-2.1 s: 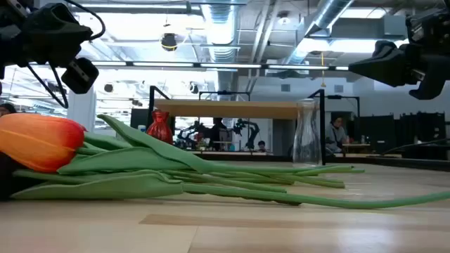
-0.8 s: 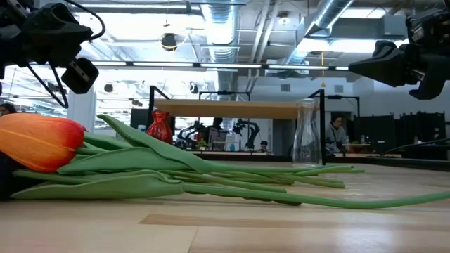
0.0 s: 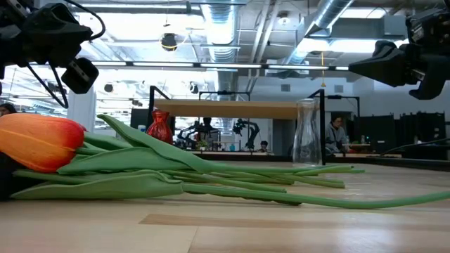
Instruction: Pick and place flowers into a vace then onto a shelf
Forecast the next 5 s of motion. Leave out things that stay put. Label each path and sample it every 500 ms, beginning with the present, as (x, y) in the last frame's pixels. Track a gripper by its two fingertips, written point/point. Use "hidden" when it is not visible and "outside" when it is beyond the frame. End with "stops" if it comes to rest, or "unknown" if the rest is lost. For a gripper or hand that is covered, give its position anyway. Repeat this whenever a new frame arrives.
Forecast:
robot's left gripper: (90, 36)/(90, 36) (90, 36)/(90, 36) (90, 36)/(90, 36) (97, 40)/(97, 40) outside outside outside outside outside outside outside
robot's right gripper: (348, 70)/(348, 70) (348, 70)/(348, 70) (348, 70)/(348, 70) (348, 67)/(348, 67) (364, 38)/(364, 38) (384, 17)/(384, 17) (389, 9)/(389, 9) (363, 9)/(358, 14) (316, 15)/(311, 19) (244, 73)/(243, 75) (186, 117)/(188, 117)

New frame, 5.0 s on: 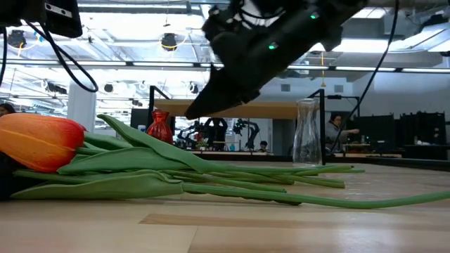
red tulip: (193, 164) (193, 164) (193, 164) (193, 165) (192, 165) (195, 164) (209, 144) (210, 66) (251, 2) (274, 2) (293, 11)
pink tulip: (158, 156) (158, 156) (158, 156) (158, 156) (157, 156) (160, 157) (175, 156) stops
robot's right gripper: (186, 117)/(188, 117) (194, 150)/(196, 149) (202, 156)/(204, 155) (204, 171)/(206, 170) (204, 184)/(206, 183) (206, 181)/(206, 181) (226, 148)/(226, 148) (229, 74)/(229, 74) (246, 1)/(246, 1) outside (287, 2)/(287, 2)

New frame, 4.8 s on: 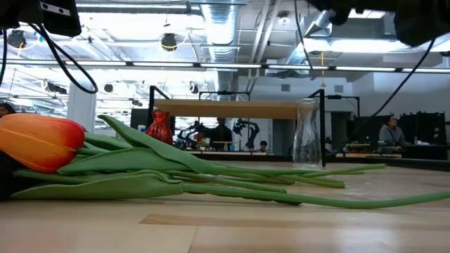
red tulip: (296, 4) (288, 21) (284, 34) (285, 37) (285, 38) (289, 60) (289, 87) (288, 91) stops
robot's right gripper: outside (283, 18)/(283, 18) (278, 30)/(278, 30) (280, 38)/(280, 38) (280, 38)/(283, 40) (280, 38)/(284, 39) (280, 41)/(287, 43) outside outside (280, 12)/(274, 33) (277, 104)/(271, 121)

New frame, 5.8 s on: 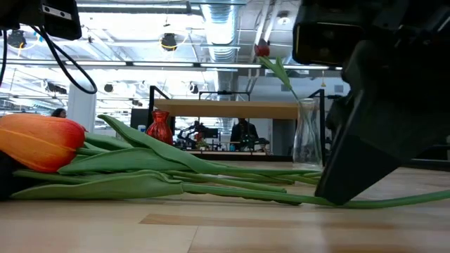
black tulip: (172, 188) (172, 188) (205, 178) (236, 169) hidden hidden hidden hidden (283, 0) (296, 3) (286, 9)
orange tulip: (134, 157) (134, 157) (159, 159) (182, 164) (183, 175) stops
robot's right gripper: (335, 229)/(328, 226) outside/(330, 251) (335, 246)/(335, 246) outside outside outside outside outside (289, 10)/(289, 10) (302, 27)/(302, 27) (287, 44)/(287, 44)

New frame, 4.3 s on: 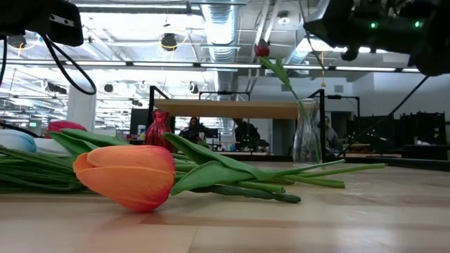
black tulip: (300, 0) (290, 6) (280, 13) (276, 24) (274, 26) (273, 21) (280, 7) (286, 0) (292, 0) (289, 0) (288, 0)
robot's right gripper: (304, 26)/(304, 26) (298, 33)/(298, 33) (285, 47)/(285, 47) (285, 56)/(285, 56) (284, 59)/(284, 59) (284, 55)/(284, 55) (286, 32)/(286, 32) (286, 3)/(286, 3) outside outside outside

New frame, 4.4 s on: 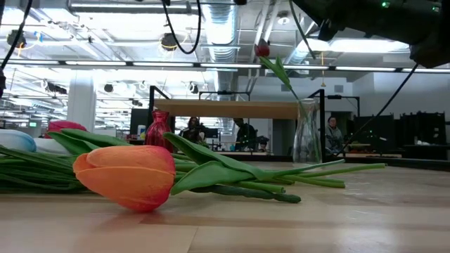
black tulip: (290, 0) (288, 0) (287, 0) (285, 0) (283, 4) (281, 8) (279, 12) (284, 25) (285, 30) (288, 46) (291, 58)
robot's left gripper: outside outside outside outside outside outside outside (290, 10)/(290, 10) stops
robot's right gripper: outside outside outside (289, 8)/(293, 14) outside outside stops

